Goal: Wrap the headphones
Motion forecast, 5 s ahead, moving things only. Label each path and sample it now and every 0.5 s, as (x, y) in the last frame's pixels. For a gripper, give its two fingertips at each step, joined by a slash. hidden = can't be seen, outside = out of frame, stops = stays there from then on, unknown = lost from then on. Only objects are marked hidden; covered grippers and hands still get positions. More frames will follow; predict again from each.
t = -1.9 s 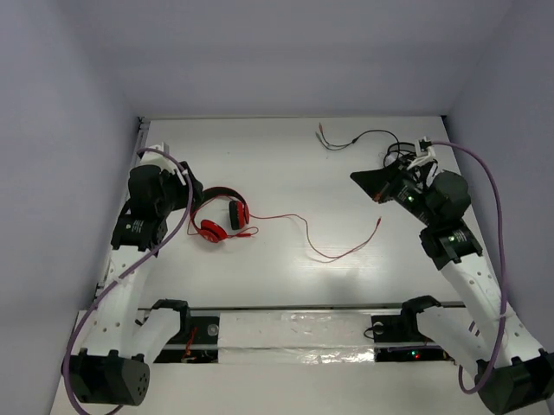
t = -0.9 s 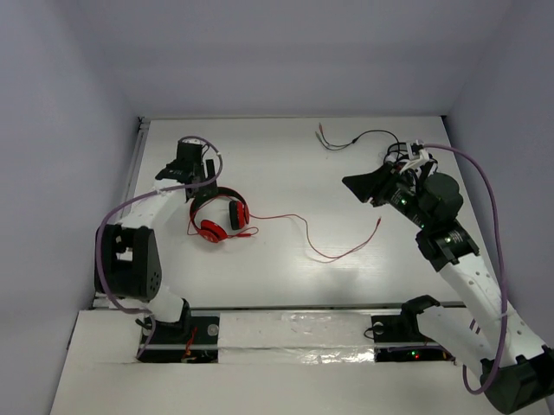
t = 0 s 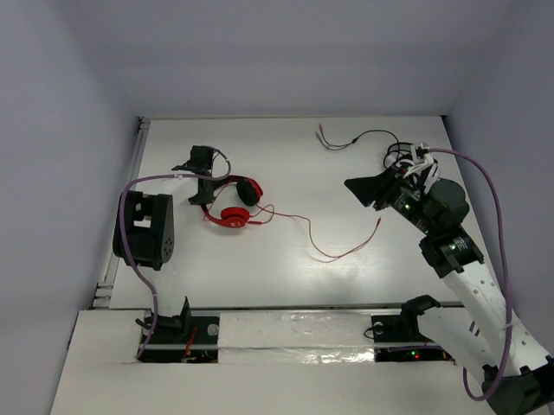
red headphones with cable: (233, 201) (232, 201) (236, 198) (231, 174) (240, 156) (264, 143) (270, 139) (278, 139) (287, 140) (291, 142) (289, 152)
robot's left gripper: (200, 204)/(204, 204) (195, 206)/(210, 204) (207, 201)/(211, 200) (200, 181)/(203, 181) (200, 147)/(204, 147) (220, 132)/(225, 132) (229, 122)/(233, 122) (239, 123)/(243, 123) (252, 116)/(256, 116) (257, 119)/(261, 119) (255, 131)/(259, 132)
robot's right gripper: (345, 181)/(352, 179) (345, 181)/(352, 180) (346, 181)/(351, 180) (345, 182)/(345, 182) (329, 181)/(329, 181) (310, 185)/(320, 179) (318, 188)/(318, 188) (304, 196)/(312, 193) (282, 206)/(288, 197) (266, 225)/(266, 216) (268, 198)/(268, 198)

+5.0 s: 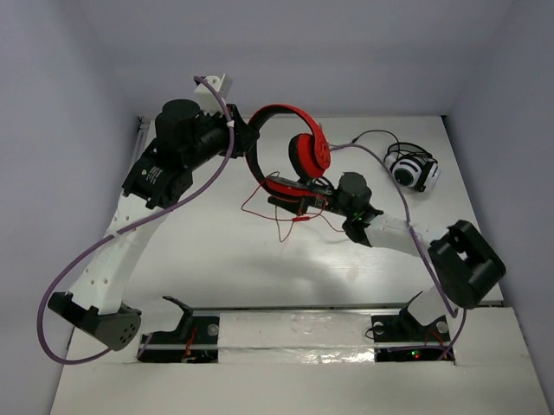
red headphones with cable: (289, 152) (273, 158) (273, 152) (271, 155) (264, 143) (267, 121) (264, 121) (261, 119) (251, 139) (264, 174) (274, 177)
robot's left gripper: (255, 132)/(259, 132) (235, 145)/(240, 146) (238, 135)/(242, 135) (233, 141)/(237, 142) (223, 132)/(228, 132) (224, 110)/(229, 109) (221, 110)/(226, 109) (216, 110)/(221, 110) (209, 130)/(213, 129) (229, 172)/(232, 171) (239, 170)/(243, 170)
robot's right gripper: (268, 198)/(268, 198) (306, 162)/(306, 162) (293, 192)/(293, 192) (311, 190)/(311, 190) (300, 204)/(300, 204) (302, 210)/(302, 210) (308, 209)/(308, 209) (318, 218)/(318, 218) (295, 230)/(295, 230) (299, 187)/(299, 187) (308, 160)/(308, 160)

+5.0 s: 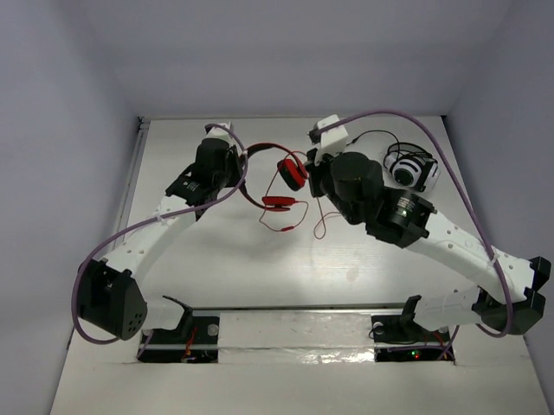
red headphones with cable: (274, 177) (293, 205) (292, 204) (280, 193) (279, 176) (276, 155) (269, 127) (266, 108) (259, 100) (251, 119) (266, 150)
robot's left gripper: (239, 170)/(243, 170) (265, 189)/(268, 190) (270, 189)/(273, 190) (262, 177)/(264, 177) (264, 167)/(266, 167) (255, 141)/(258, 141) (243, 117)/(246, 116) (236, 99)/(239, 98) (231, 97)/(234, 96) (216, 129)/(219, 127) (228, 149)/(232, 147)
robot's right gripper: (308, 160)/(308, 160) (325, 132)/(325, 132) (350, 149)/(350, 149) (342, 167)/(342, 167) (331, 180)/(331, 180) (298, 193)/(300, 192) (285, 215)/(293, 211) (283, 227)/(292, 224) (277, 254)/(285, 249) (272, 267)/(272, 267) (263, 262)/(263, 262)

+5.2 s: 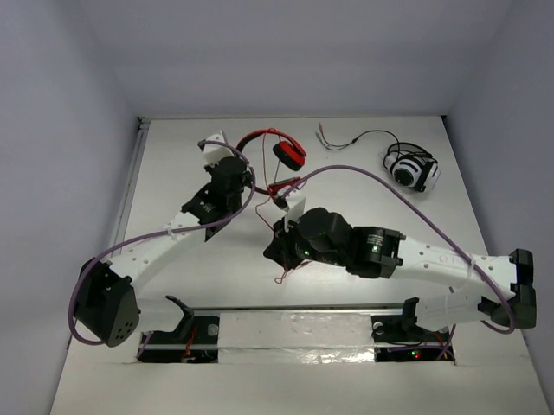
red headphones with cable: (272, 163) (280, 203) (286, 227) (294, 217) (287, 203) (286, 186) (284, 168) (278, 155) (274, 145) (270, 138) (263, 141)
robot's left gripper: (235, 164)/(239, 163) (243, 194)/(247, 194) (255, 212)/(259, 213) (265, 194)/(268, 195) (265, 185)/(267, 186) (263, 162)/(266, 163) (259, 147)/(262, 147) (254, 139)/(256, 139) (250, 132)/(253, 132) (247, 132)/(249, 131) (230, 142)/(233, 140)
robot's right gripper: (264, 251)/(264, 251) (299, 225)/(299, 225) (326, 195)/(326, 195) (339, 194)/(339, 194) (321, 195)/(327, 194) (302, 198)/(313, 195) (293, 203)/(303, 199) (292, 211)/(299, 208) (294, 212)/(294, 212) (284, 228)/(284, 228) (267, 248)/(267, 248)

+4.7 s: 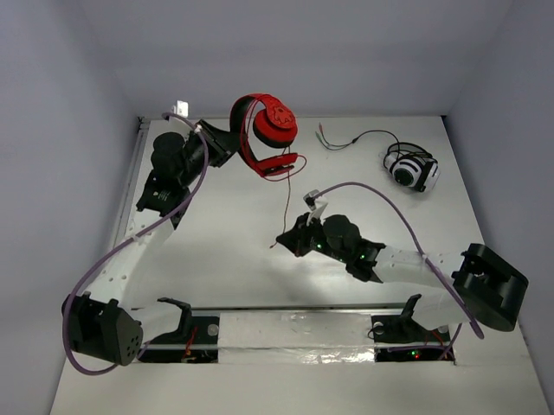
red headphones with cable: (265, 135) (262, 145) (280, 179) (286, 198) (292, 212) (294, 212) (294, 211) (296, 211) (281, 180) (260, 141) (229, 135)
robot's left gripper: (243, 136)/(245, 134) (234, 153)/(236, 151) (245, 181)/(249, 179) (253, 204)/(256, 203) (260, 208)/(264, 208) (263, 211)/(266, 210) (260, 206)/(264, 205) (261, 206)/(264, 205) (261, 194)/(264, 194) (225, 144)/(228, 143) (196, 140)/(199, 138)
robot's right gripper: (277, 236)/(277, 236) (261, 253)/(261, 253) (255, 245)/(255, 245) (260, 224)/(260, 224) (284, 205)/(284, 205) (296, 196)/(296, 196) (276, 196)/(276, 196) (266, 196)/(279, 198) (311, 182)/(311, 182) (342, 188)/(342, 188) (329, 210)/(329, 210)

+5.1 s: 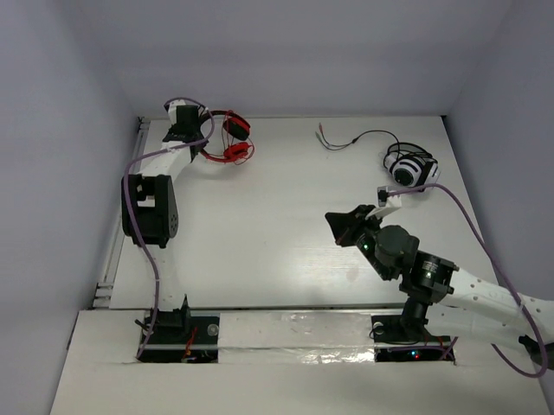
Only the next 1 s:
red headphones with cable: (225, 137) (221, 148) (220, 148)
robot's left gripper: (195, 145)/(198, 143) (184, 163)/(199, 155) (160, 131)/(186, 116)
robot's right gripper: (327, 212)/(327, 212) (322, 214)/(322, 214) (334, 203)/(357, 204)

